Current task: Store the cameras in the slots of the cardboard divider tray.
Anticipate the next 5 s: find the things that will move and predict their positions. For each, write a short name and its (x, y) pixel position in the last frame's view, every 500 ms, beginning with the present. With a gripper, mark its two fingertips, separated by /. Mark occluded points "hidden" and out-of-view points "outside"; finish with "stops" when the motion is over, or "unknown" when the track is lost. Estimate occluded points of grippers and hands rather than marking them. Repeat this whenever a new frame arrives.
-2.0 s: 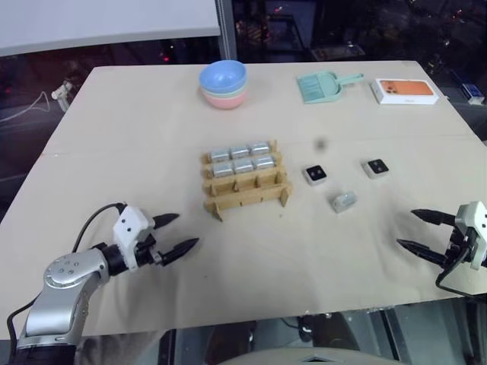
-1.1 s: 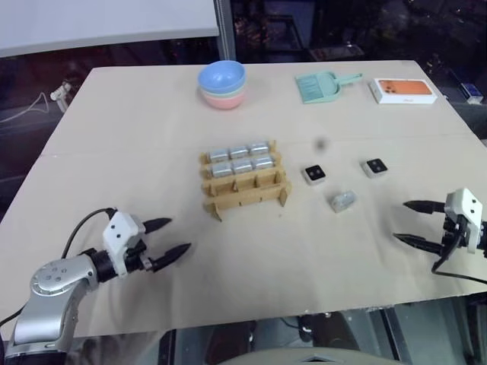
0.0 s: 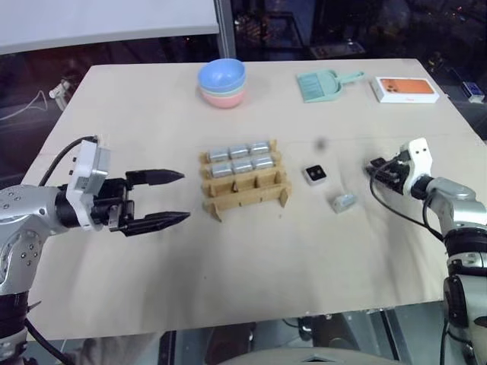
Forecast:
small silver camera with black face: (376, 168) (344, 157) (299, 158) (259, 166) (258, 168) (257, 172) (257, 172) (257, 172) (250, 165) (218, 169) (221, 175)
left gripper: (185, 176)/(191, 214) (212, 173)/(225, 197) (239, 163)/(247, 182) (266, 160)/(268, 173) (265, 158)/(268, 169) (263, 156)/(267, 163) (261, 159)/(265, 165) (260, 161)/(263, 167) (252, 152)/(259, 162) (216, 157)/(227, 170) (219, 164)/(229, 176)
right gripper: (382, 161)/(365, 168) (345, 144)/(332, 163) (288, 145)/(285, 169) (239, 151)/(243, 178) (243, 153)/(245, 181) (246, 155)/(246, 184) (246, 155)/(246, 184) (247, 154)/(247, 184) (283, 132)/(274, 177) (368, 195)/(360, 230) (383, 200)/(377, 236)

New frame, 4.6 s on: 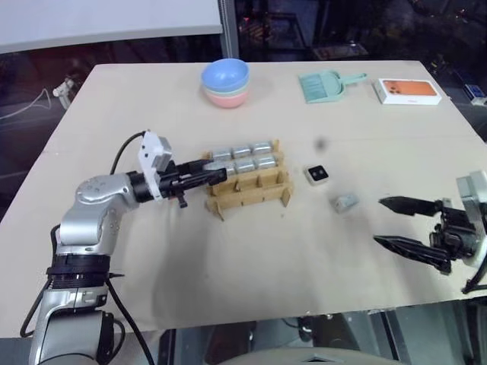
small silver camera with black face: (215, 172) (222, 176) (234, 181) (232, 184) (231, 188) (227, 189) stops
small silver camera: (344, 202) (344, 202) (344, 202) (344, 202) (344, 202) (344, 202) (345, 202) (319, 185) (277, 164) (250, 175) (247, 180)
left gripper: (213, 160)/(224, 173) (221, 165)/(231, 177) (234, 171)/(243, 184) (227, 169)/(235, 190) (220, 166)/(228, 196) (204, 176)/(205, 214) (193, 191)/(190, 232) (186, 180)/(186, 222) (177, 162)/(183, 202) (171, 158)/(180, 196) (172, 159)/(181, 197)
right gripper: (378, 201)/(373, 237) (384, 199)/(378, 236) (388, 196)/(382, 232) (387, 193)/(379, 228) (386, 191)/(375, 225) (362, 182)/(360, 217) (347, 187)/(351, 212) (320, 173)/(323, 190) (281, 154)/(282, 168) (253, 163)/(255, 178) (250, 166)/(252, 184)

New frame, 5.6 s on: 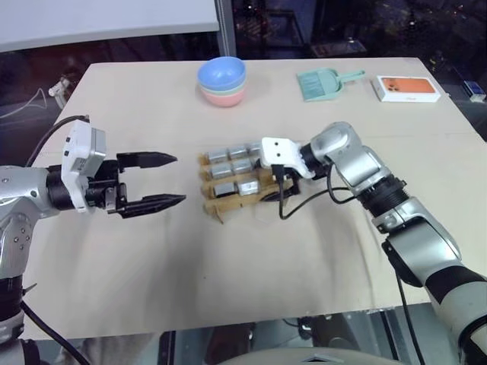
small silver camera with black face: (315, 175) (315, 175) (315, 175) (315, 175) (315, 175) (315, 175) (312, 171) (307, 165) (292, 161) (271, 167) (277, 174)
left gripper: (178, 159)/(186, 197) (179, 156)/(187, 193) (180, 157)/(188, 194) (180, 157)/(188, 194) (181, 158)/(189, 195) (185, 160)/(192, 197) (187, 159)/(193, 196) (189, 157)/(194, 194) (202, 155)/(207, 191) (225, 152)/(228, 188) (203, 161)/(206, 200)
right gripper: (252, 164)/(259, 201) (247, 167)/(253, 194) (252, 172)/(255, 188) (251, 164)/(253, 189) (289, 147)/(283, 177) (322, 151)/(305, 171) (321, 158)/(302, 170) (313, 159)/(299, 167) (298, 156)/(286, 166) (277, 160)/(268, 172) (280, 165)/(280, 178)

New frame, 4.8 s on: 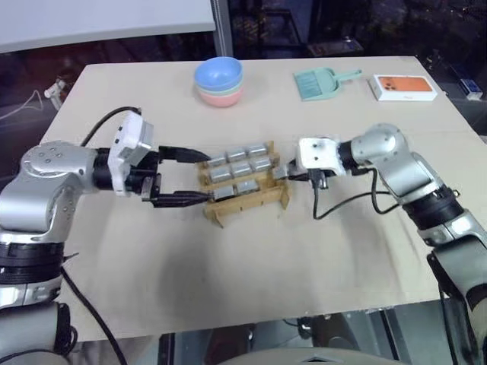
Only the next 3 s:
small silver camera with black face: (283, 173) (267, 176) (272, 176) (272, 179) stops
left gripper: (212, 159)/(214, 197) (189, 164)/(194, 204) (189, 165)/(193, 205) (185, 166)/(191, 205) (183, 164)/(189, 203) (184, 180)/(196, 213) (185, 200)/(203, 226)
right gripper: (288, 164)/(287, 178) (269, 167)/(269, 178) (269, 168)/(275, 180) (269, 170)/(276, 182) (263, 167)/(286, 188) (300, 169)/(313, 198) (353, 176)/(345, 206)

